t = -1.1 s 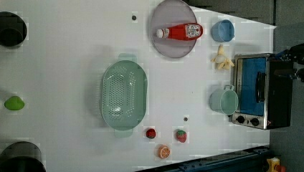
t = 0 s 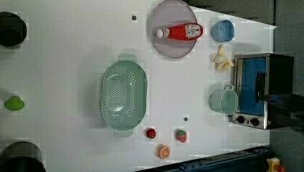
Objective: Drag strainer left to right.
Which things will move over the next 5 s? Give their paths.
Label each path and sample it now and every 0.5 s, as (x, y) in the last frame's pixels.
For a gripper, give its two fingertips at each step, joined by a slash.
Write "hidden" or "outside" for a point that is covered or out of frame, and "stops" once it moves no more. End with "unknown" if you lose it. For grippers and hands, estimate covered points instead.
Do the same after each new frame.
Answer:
green oval strainer: (124, 95) (124, 95) (125, 96) (127, 96) (130, 97) (135, 96) (152, 94) (169, 94) (186, 95) (197, 96) (205, 96)
black robot gripper: (264, 98)/(269, 117) (162, 101)/(182, 119) (138, 91)/(148, 115) (136, 84)/(141, 107) (134, 86)/(138, 108) (140, 85)/(143, 107) (159, 80)/(160, 102) (173, 81)/(174, 102) (187, 82)/(187, 102) (198, 84)/(198, 103) (208, 85)/(210, 104)

